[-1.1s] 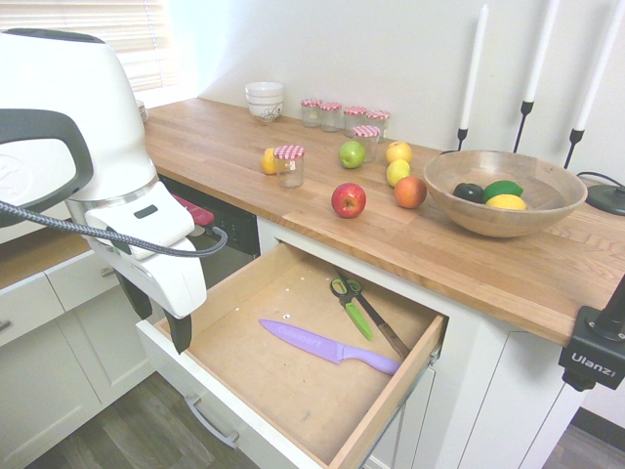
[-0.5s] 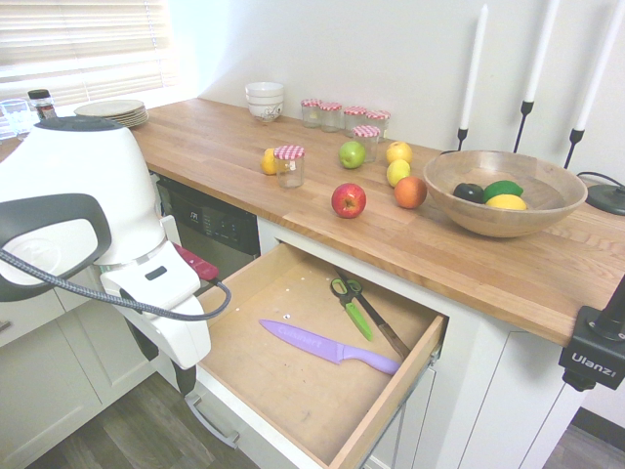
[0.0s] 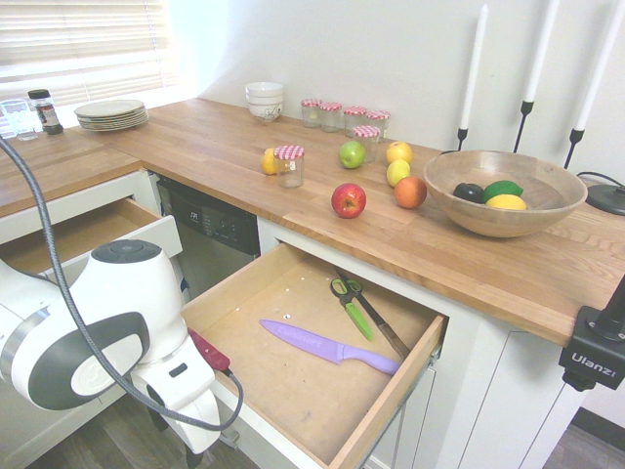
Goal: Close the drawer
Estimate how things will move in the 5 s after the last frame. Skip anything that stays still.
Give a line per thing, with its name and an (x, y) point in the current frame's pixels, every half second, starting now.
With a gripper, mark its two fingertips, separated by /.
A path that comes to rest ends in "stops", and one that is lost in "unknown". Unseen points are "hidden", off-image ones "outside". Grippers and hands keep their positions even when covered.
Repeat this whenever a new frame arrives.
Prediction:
white wooden drawer with utensils: (291, 357) (291, 357) (291, 357) (291, 357) (291, 357) (293, 355) (305, 346) (320, 334) (332, 323) (341, 315) (350, 307)
gripper: (195, 452)/(167, 420) outside/(180, 448) outside/(185, 442) (206, 466)/(192, 448) (203, 461)/(197, 454) (213, 444)/(213, 444) (229, 426)/(229, 426) (255, 399)/(255, 399) (283, 373)/(283, 373) (302, 352)/(302, 352) (318, 332)/(318, 332)

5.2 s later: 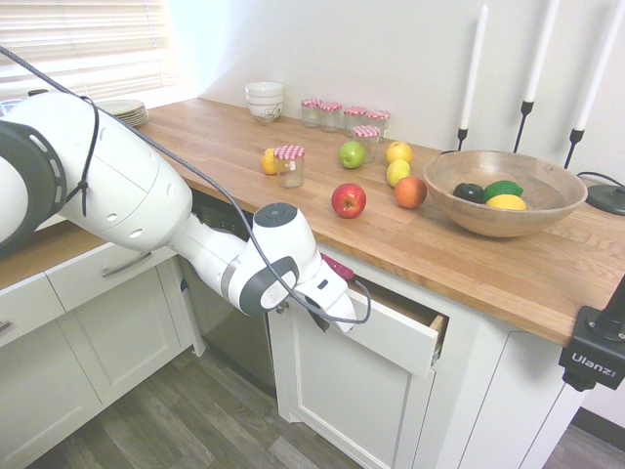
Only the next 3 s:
white wooden drawer with utensils: (353, 304) (357, 300) (361, 295) stops
gripper: (324, 326)/(324, 326) (332, 316)/(332, 316) (333, 314)/(333, 314) (343, 289)/(343, 289) (316, 309)/(316, 309) (272, 324)/(272, 324) (208, 338)/(208, 338)

